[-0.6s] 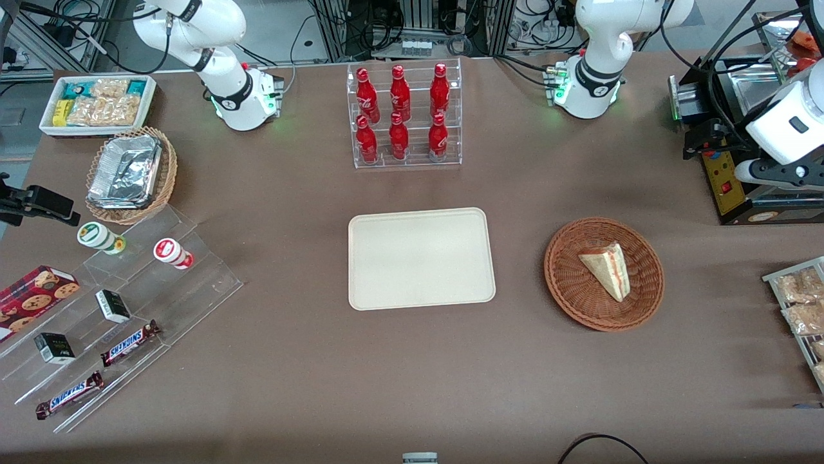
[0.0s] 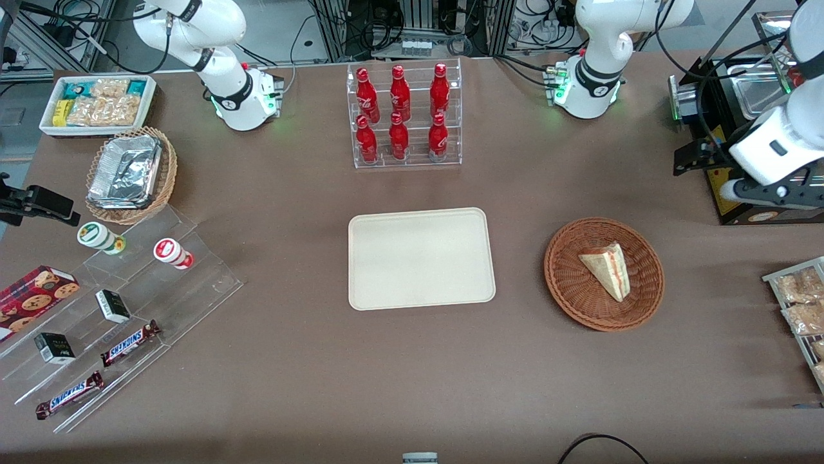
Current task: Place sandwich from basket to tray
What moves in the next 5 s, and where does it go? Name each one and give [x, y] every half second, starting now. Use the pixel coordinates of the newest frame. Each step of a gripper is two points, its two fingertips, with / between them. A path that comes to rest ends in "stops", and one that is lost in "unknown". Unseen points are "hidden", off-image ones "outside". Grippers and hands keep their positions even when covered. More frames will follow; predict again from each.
triangular sandwich: [608, 269] [608, 269] [608, 269] [608, 269] [608, 269] [608, 269] [599, 269] [561, 267] [522, 265] [457, 264] [435, 262]
gripper: [677, 171]/[727, 177] [638, 213]/[682, 217] [619, 238]/[658, 237] [606, 255]/[637, 240] [602, 263]/[630, 244] [595, 267]/[620, 247] [606, 265]/[617, 257] [593, 259]/[599, 256] [519, 246]/[526, 245] [453, 248]/[459, 246] [426, 246]/[432, 245]

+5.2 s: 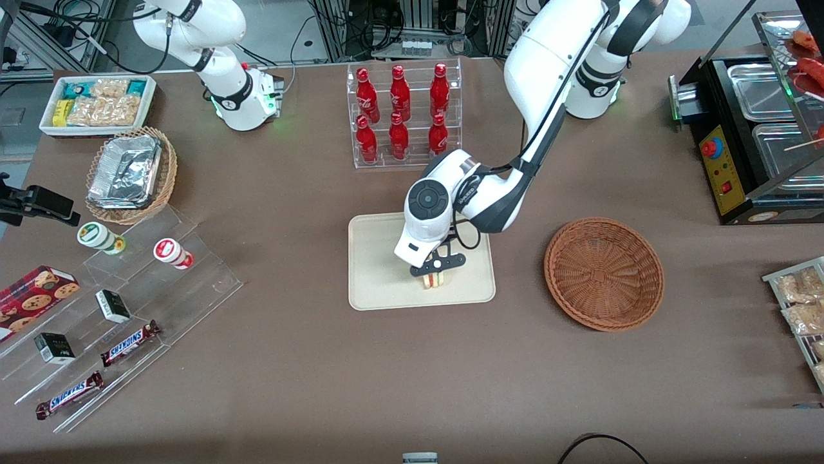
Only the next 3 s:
gripper: [425, 249]/[432, 247] [413, 254]/[434, 249] [409, 250]/[446, 241] [469, 269]/[507, 255] [535, 268]/[577, 257] [593, 224]/[638, 220] [662, 168]/[714, 174]

